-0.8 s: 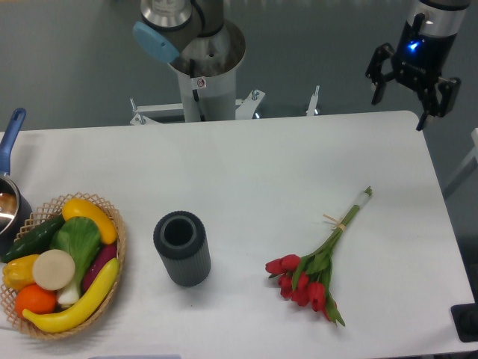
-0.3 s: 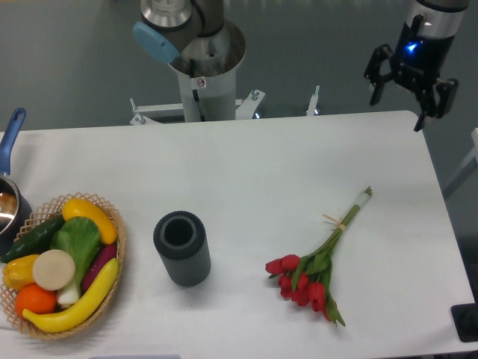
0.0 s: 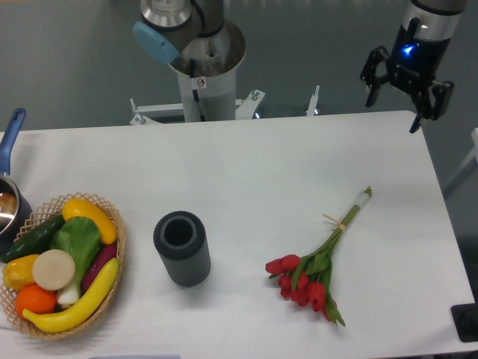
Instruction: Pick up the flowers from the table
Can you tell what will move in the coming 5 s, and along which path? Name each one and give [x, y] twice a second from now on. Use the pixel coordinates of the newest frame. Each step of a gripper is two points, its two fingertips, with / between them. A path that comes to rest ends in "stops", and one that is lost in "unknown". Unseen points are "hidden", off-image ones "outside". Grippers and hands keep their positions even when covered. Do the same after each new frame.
bunch of red tulips: [320, 261] [320, 261] [320, 261] [320, 261] [320, 261] [320, 261] [320, 261] [320, 261] [317, 260] [322, 260] [330, 261]
gripper: [411, 130]/[371, 106] [399, 140]/[358, 117] [366, 187]/[327, 165] [355, 223]/[318, 201] [351, 239]/[317, 217] [346, 248]/[312, 225] [345, 251]/[313, 229] [338, 252]/[313, 235] [332, 249]/[318, 240] [338, 250]/[328, 243] [351, 244]/[340, 238]

